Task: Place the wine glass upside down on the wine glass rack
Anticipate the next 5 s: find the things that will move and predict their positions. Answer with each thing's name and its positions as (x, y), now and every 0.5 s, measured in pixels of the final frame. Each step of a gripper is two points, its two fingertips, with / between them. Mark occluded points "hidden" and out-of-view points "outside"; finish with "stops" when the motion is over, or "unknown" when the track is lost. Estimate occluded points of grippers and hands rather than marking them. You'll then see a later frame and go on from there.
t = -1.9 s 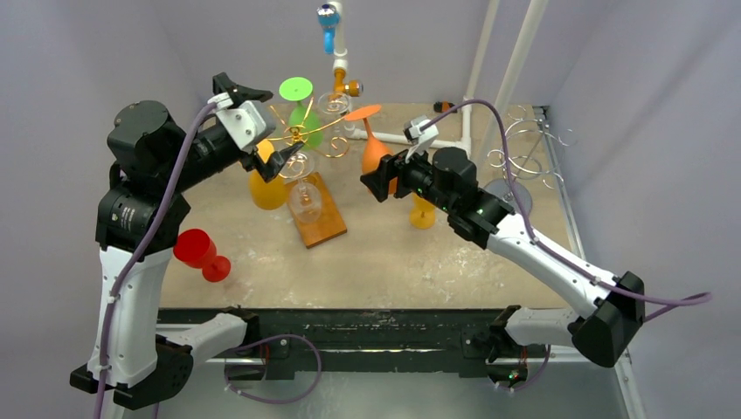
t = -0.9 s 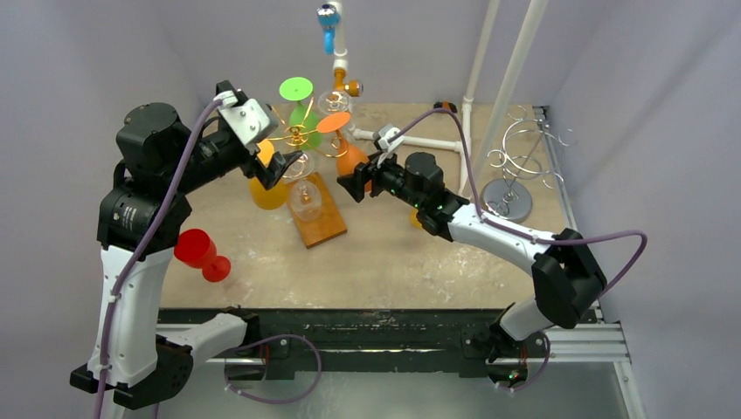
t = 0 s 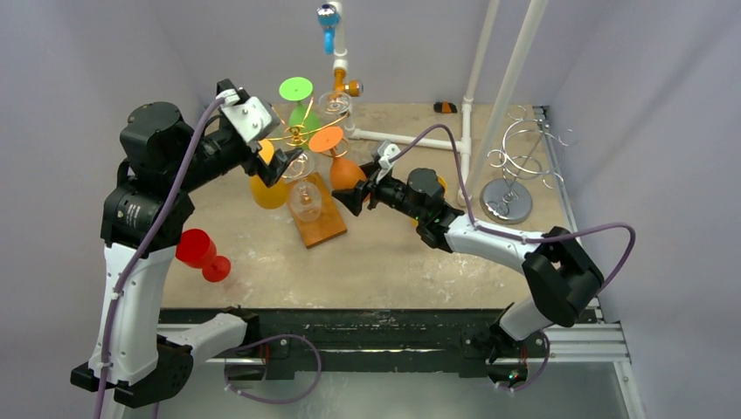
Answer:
robot's left gripper: (271, 105)/(303, 148) (271, 106)/(303, 149) (270, 106)/(303, 149) (269, 107)/(302, 149) (272, 118)/(303, 160) (281, 212)/(290, 251) (295, 255)/(292, 271) (307, 258)/(303, 265) (315, 250)/(313, 255) (316, 245)/(314, 249) (312, 234)/(310, 237)
robot's right gripper: (334, 191)/(351, 170) (337, 195)/(354, 175) (336, 194)/(355, 173) (336, 194)/(359, 174) (334, 216)/(358, 194) (343, 252)/(357, 242) (344, 253)/(350, 250) (342, 252)/(346, 251) (333, 248)/(337, 247) (331, 243)/(336, 242) (332, 226)/(337, 226)

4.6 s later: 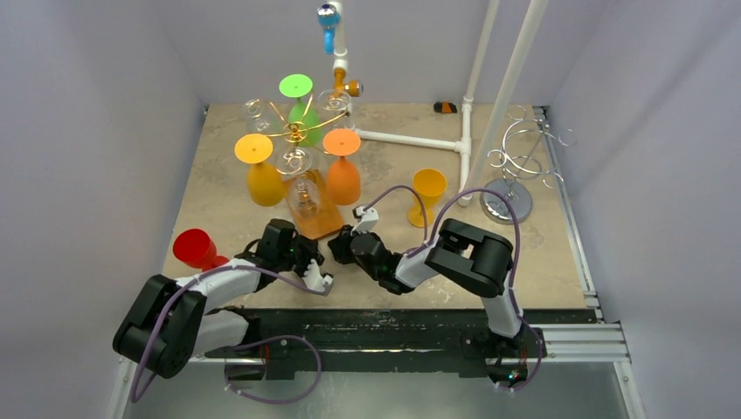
orange wine glass: (343, 169) (338, 160) (333, 153) (329, 146) stops
gold rack with wooden base: (304, 169) (302, 160) (299, 153) stops
green wine glass: (301, 111) (301, 103) (302, 97) stops
yellow wine glass: (262, 171) (258, 160) (254, 151) (252, 143) stops
clear wine glass: (300, 184) (295, 175) (290, 166) (286, 159) stops
clear wine glass: (262, 123) (261, 112) (261, 105) (262, 99) stops
clear wine glass: (336, 119) (334, 113) (333, 107) stops
robot's left gripper: (316, 242)/(314, 245) (311, 232)/(310, 236) (305, 227)/(304, 231) (300, 221)/(299, 224) (296, 217)/(292, 232) (305, 224)/(298, 245) (306, 210)/(302, 238) (296, 193)/(302, 225) stops
robot's right gripper: (329, 241)/(334, 240) (328, 224)/(334, 224) (318, 221)/(325, 220) (311, 215)/(320, 214) (315, 225)/(327, 223) (319, 233)/(347, 225) (380, 207)/(412, 206) (497, 143)/(528, 160) (531, 138)/(555, 152) (537, 123)/(557, 134) (545, 118)/(558, 125)

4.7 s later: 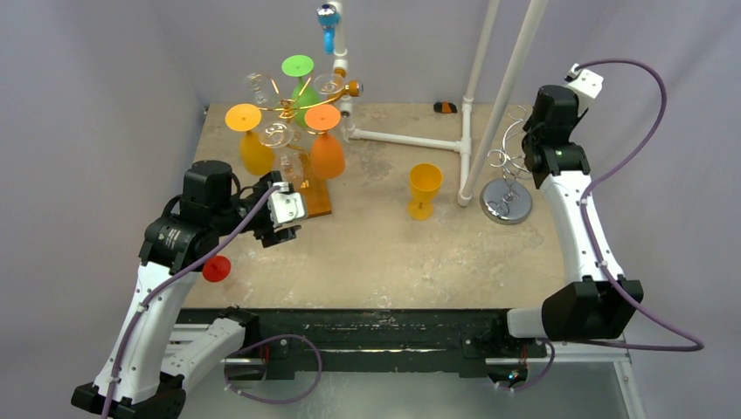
chrome wire rack: (518, 171) (520, 174) (523, 176) (515, 191) (499, 211) (482, 215) (486, 224) (472, 228) (443, 229) (417, 224) (392, 219)
robot's right gripper: (545, 118)/(560, 126) (540, 123)/(557, 132) (551, 131)/(554, 133) (559, 151)/(564, 154) (511, 170)/(517, 171) (497, 177)/(502, 178) (506, 187)/(511, 188) (490, 191)/(495, 191) (456, 190)/(461, 189) (396, 187)/(401, 185) (379, 173)/(383, 171)

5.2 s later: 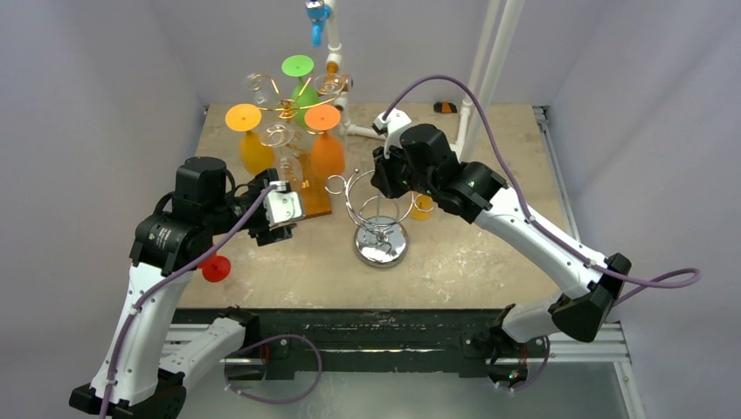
robot's left gripper: (289, 191)/(297, 223) (288, 190)/(296, 223) (288, 191)/(296, 224) (288, 192)/(296, 225) (288, 192)/(296, 226) (287, 193)/(295, 226) (287, 196)/(295, 229) (280, 182)/(291, 216) (230, 173)/(245, 195) (206, 241)/(224, 267) (208, 238)/(227, 262)
robot's right gripper: (374, 178)/(378, 175) (372, 182)/(376, 179) (364, 179)/(388, 163) (448, 139)/(449, 139) (454, 150)/(455, 150) (466, 145)/(467, 145) (477, 143)/(477, 143) (482, 145)/(496, 148) (445, 174)/(468, 176) stops

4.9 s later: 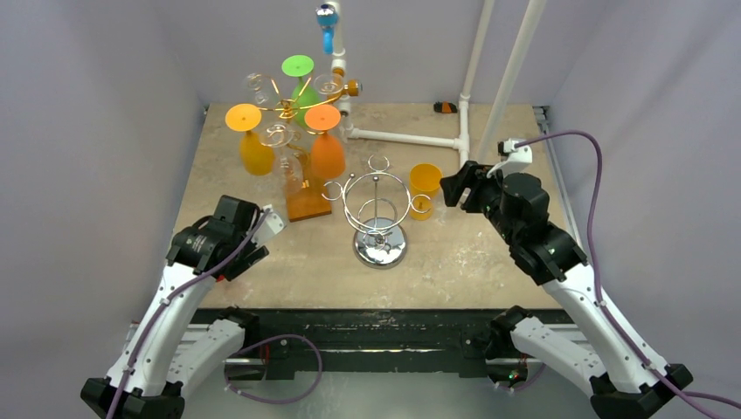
red wine glass: (201, 253) (201, 253) (201, 253) (197, 222) (216, 168) (246, 134) (278, 133) (300, 155) (311, 169) (312, 162) (314, 155)
robot's left gripper: (208, 239)/(227, 264) (204, 241)/(222, 261) (196, 248)/(212, 262) (209, 235)/(211, 236) (213, 180)/(216, 182) (244, 171)/(247, 174) (264, 171)/(266, 174) (274, 190)/(276, 194) (280, 206)/(281, 210) (279, 162)/(297, 222) (237, 168)/(276, 217)
robot's right gripper: (443, 178)/(470, 180) (446, 178)/(472, 179) (449, 180)/(475, 181) (447, 180)/(471, 180) (437, 155)/(465, 153) (402, 131)/(427, 126) (384, 125)/(382, 118) (389, 127)/(363, 120) (401, 153)/(372, 143) (402, 159)/(400, 158) (357, 125)/(356, 125)

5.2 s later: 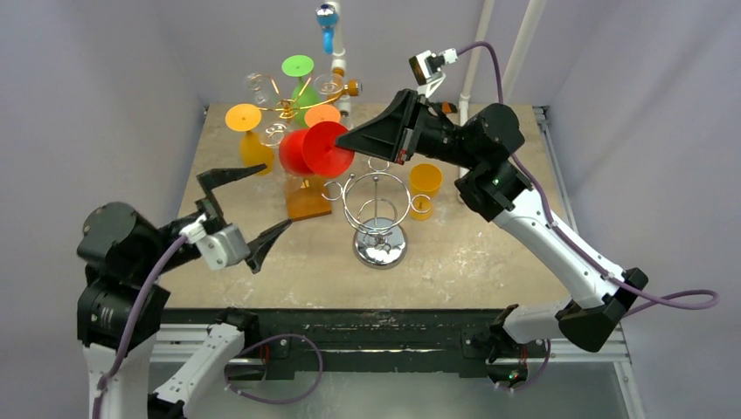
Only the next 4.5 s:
red wine glass: (315, 152) (314, 166) (312, 180) (311, 195) (307, 207) (304, 210) (310, 207) (315, 203) stops
robot's left gripper: (267, 164)/(292, 218) (286, 155)/(308, 204) (297, 163)/(318, 210) (306, 178)/(320, 213) (302, 200)/(318, 230) (298, 210)/(316, 233) (303, 210)/(322, 230) (308, 206)/(326, 226) stops
robot's right gripper: (338, 138)/(338, 138) (334, 154)/(334, 154) (331, 165)/(331, 165) (326, 174)/(326, 175) (324, 175)/(323, 176) (362, 153)/(371, 154) (375, 165)/(387, 163) (382, 173)/(392, 170) stops

